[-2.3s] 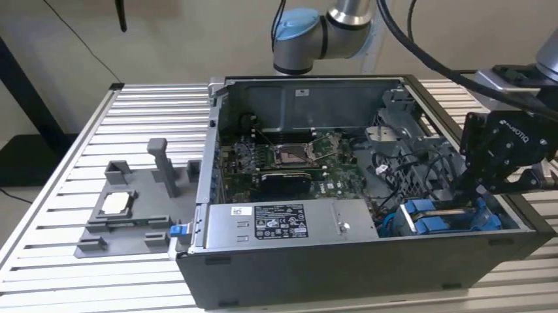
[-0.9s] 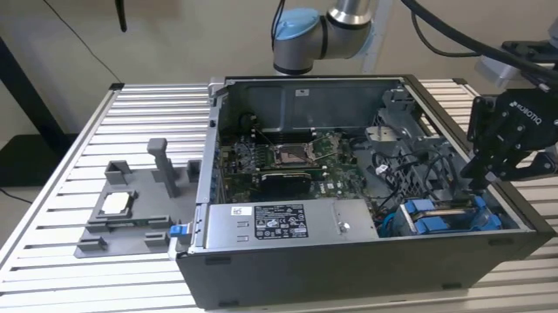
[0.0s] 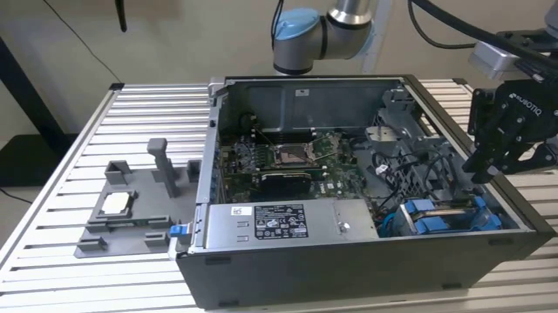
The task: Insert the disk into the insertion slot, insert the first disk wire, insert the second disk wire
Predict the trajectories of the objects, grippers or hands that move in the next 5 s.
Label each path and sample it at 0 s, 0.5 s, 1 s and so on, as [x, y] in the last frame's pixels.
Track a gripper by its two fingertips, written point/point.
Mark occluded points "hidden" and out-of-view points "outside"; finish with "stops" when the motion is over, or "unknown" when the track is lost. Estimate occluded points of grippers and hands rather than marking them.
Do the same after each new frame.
gripper: [469, 171]/[477, 181] [470, 171]/[478, 181] [468, 171]/[476, 181] [460, 170]/[468, 180] [450, 170]/[457, 180] [447, 167]/[454, 177] [447, 163]/[454, 173] [438, 160]/[445, 170] [434, 157]/[440, 167] [426, 153]/[433, 163] [420, 147]/[425, 156]

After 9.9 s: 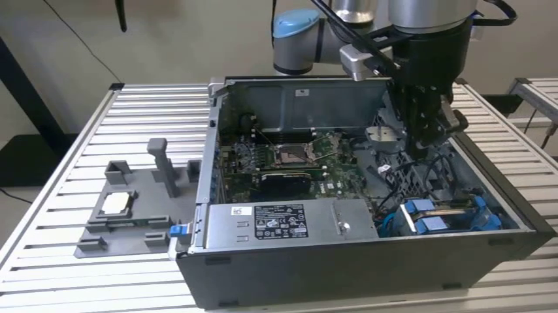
black disk cable: [399, 170] [401, 170] [403, 172] [406, 175] [410, 178] [413, 181] [415, 184] [417, 187] stops
gripper: [413, 153]/[416, 156] [415, 155]/[418, 158] [420, 159]/[423, 161] [425, 163]/[428, 166] [431, 168]/[434, 171] [437, 174]/[439, 177] [442, 179]/[445, 182] [447, 182]/[450, 185] [447, 182]/[450, 185] [448, 187]/[451, 190] [447, 188]/[450, 192]

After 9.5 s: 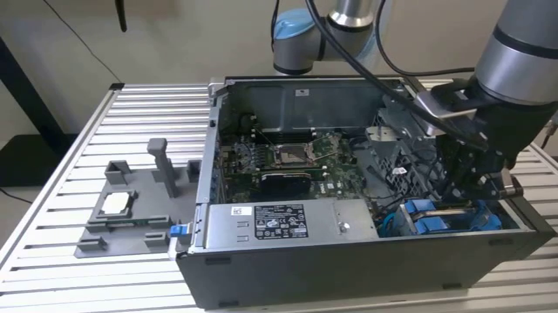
gripper: [444, 195]/[447, 199] [444, 196]/[446, 199] [443, 197]/[446, 200] [443, 197]/[445, 201] [443, 198]/[445, 201] [442, 197]/[445, 202] [442, 194]/[447, 202] [445, 190]/[451, 198] [449, 184]/[454, 193] [452, 179]/[458, 188] [453, 178]/[459, 187]

